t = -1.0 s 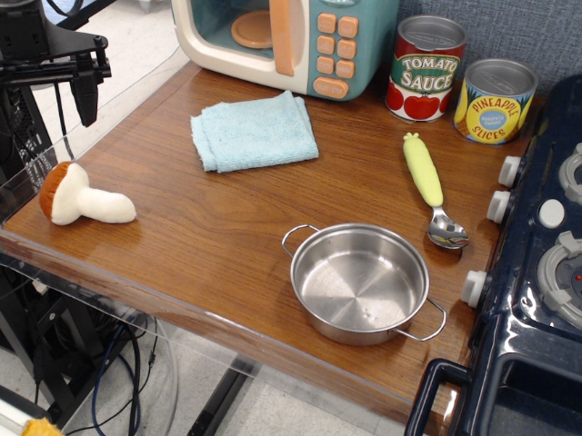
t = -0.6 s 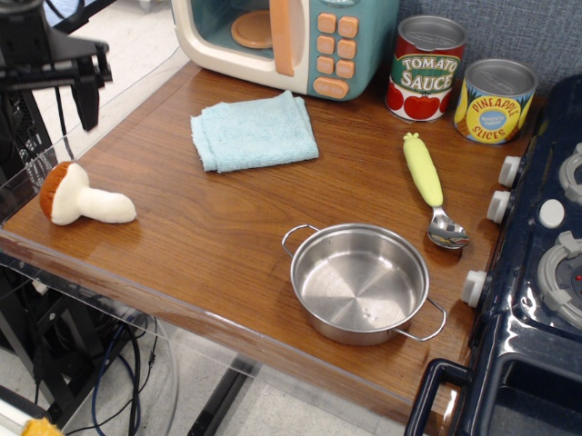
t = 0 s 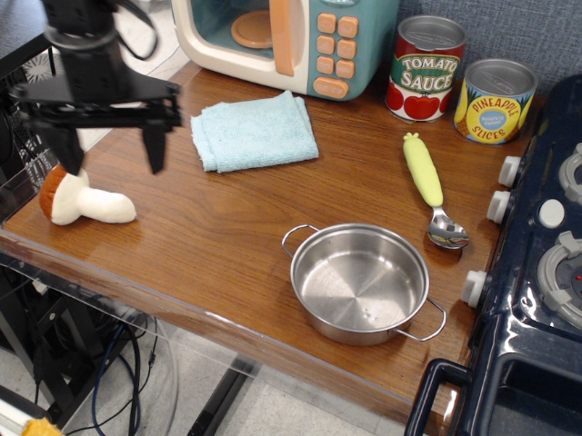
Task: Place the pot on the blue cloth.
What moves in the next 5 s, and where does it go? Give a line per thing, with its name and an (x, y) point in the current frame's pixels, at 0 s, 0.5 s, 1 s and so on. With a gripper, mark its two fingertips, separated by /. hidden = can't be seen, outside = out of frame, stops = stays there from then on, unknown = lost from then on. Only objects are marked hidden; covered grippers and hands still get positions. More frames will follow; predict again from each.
steel pot: (360, 284) (360, 284) (360, 284) (360, 284) (359, 287) (346, 278) (293, 208) (243, 121) (241, 114) (245, 120) (245, 119)
black robot gripper: (73, 174)/(156, 173) (157, 217)/(240, 229) (220, 260)/(301, 271) (251, 296)/(325, 302) (271, 308)/(316, 312) (272, 289)/(289, 289) (220, 220)/(236, 215) (181, 140)/(196, 134) (188, 133)/(203, 127) (191, 147)/(215, 137) (181, 158)/(224, 142)

